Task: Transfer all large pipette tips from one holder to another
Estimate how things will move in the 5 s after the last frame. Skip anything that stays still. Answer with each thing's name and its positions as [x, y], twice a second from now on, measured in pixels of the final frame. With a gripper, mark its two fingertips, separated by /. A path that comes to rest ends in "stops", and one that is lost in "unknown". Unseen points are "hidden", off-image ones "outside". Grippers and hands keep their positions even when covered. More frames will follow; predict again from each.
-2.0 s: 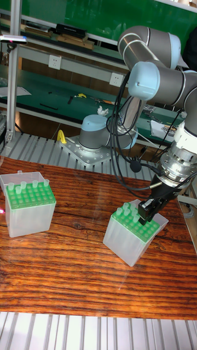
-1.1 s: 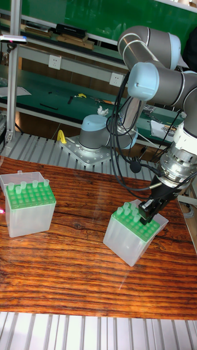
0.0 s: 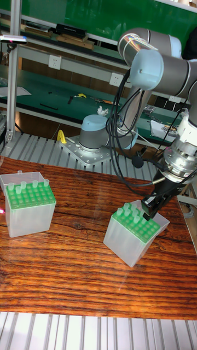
large translucent pipette tip: [142, 227] [144, 223] [149, 215] [151, 210] [153, 205] [154, 200] [157, 196] [155, 195] [151, 196] [145, 196] [125, 193]
black two-finger gripper: [146, 219]/[151, 217] [149, 214]/[153, 213] [154, 205]/[159, 203] [157, 199]/[162, 197] [158, 194]/[163, 192] [161, 189]/[166, 187] [163, 183]/[169, 182] [162, 181]/[167, 180] [159, 180]/[164, 178] [153, 178]/[159, 177] [133, 174]/[138, 173]

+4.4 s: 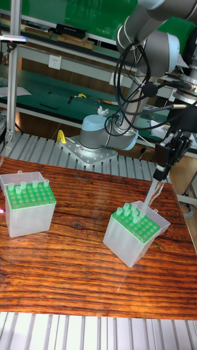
large translucent pipette tip: [149, 197] [129, 194] [109, 191] [95, 187] [82, 183] [70, 179] [50, 172] [33, 166] [34, 167] [34, 168] [34, 169]
black two-finger gripper: [157, 179]/[163, 178] [137, 175]/[142, 174] [116, 171]/[122, 170] [101, 168]/[107, 167] [86, 165]/[92, 164] [72, 162]/[79, 161] [51, 155]/[58, 154] [34, 149]/[42, 149] [34, 151]/[41, 150] [34, 152]/[41, 151] [34, 153]/[41, 152]

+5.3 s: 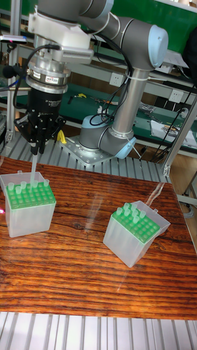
large translucent pipette tip: [33, 170] [32, 186] [30, 202] stops
black two-finger gripper: [34, 154]/[41, 153] [31, 154]/[42, 152] [29, 155]/[43, 152] [36, 154]/[49, 152] [49, 158]/[59, 157] [63, 163]/[71, 162] [77, 169]/[83, 168] [102, 177]/[107, 176] [122, 183]/[126, 183] [122, 182]/[127, 181] [128, 189]/[134, 187]

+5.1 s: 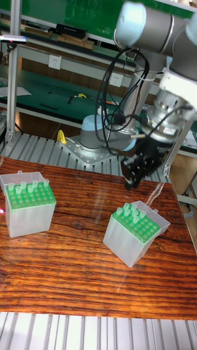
black two-finger gripper: [128, 189]/[134, 187] [133, 202]/[141, 200] [139, 215]/[148, 214] [138, 220]/[148, 219] [137, 219]/[148, 218] [137, 217]/[148, 216] [137, 217]/[148, 216] [135, 225]/[146, 224] [133, 221]/[144, 220] stops

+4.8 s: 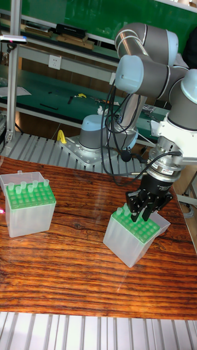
large translucent pipette tip: [131, 231] [131, 231] [131, 231] [131, 231] [131, 231] [131, 231] [131, 229] [133, 224] [135, 220] [136, 216] [138, 212]
black two-finger gripper: [134, 221]/[145, 220] [133, 221]/[144, 221] [133, 222]/[142, 222] [133, 222]/[141, 222] [133, 222]/[140, 222] [133, 222]/[139, 222] [134, 220]/[140, 220] [136, 214]/[143, 214] [139, 209]/[145, 209] [140, 205]/[147, 205] [142, 200]/[149, 200]

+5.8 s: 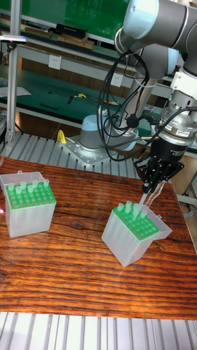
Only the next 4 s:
large translucent pipette tip: [140, 205] [139, 205] [137, 204] [135, 204] [138, 205] [138, 205] [138, 206] [138, 207] [139, 209]
clear tip holder with green rack: [131, 232] [131, 233] [130, 233] [129, 234] [129, 234] [129, 234] [129, 235] [128, 237] [127, 239]
black two-finger gripper: [145, 192]/[151, 192] [143, 192]/[150, 192] [142, 192]/[148, 192] [140, 192]/[147, 192] [143, 192]/[149, 192] [144, 193]/[150, 193] [144, 194]/[150, 194] [144, 195]/[150, 195] [145, 197]/[151, 197]

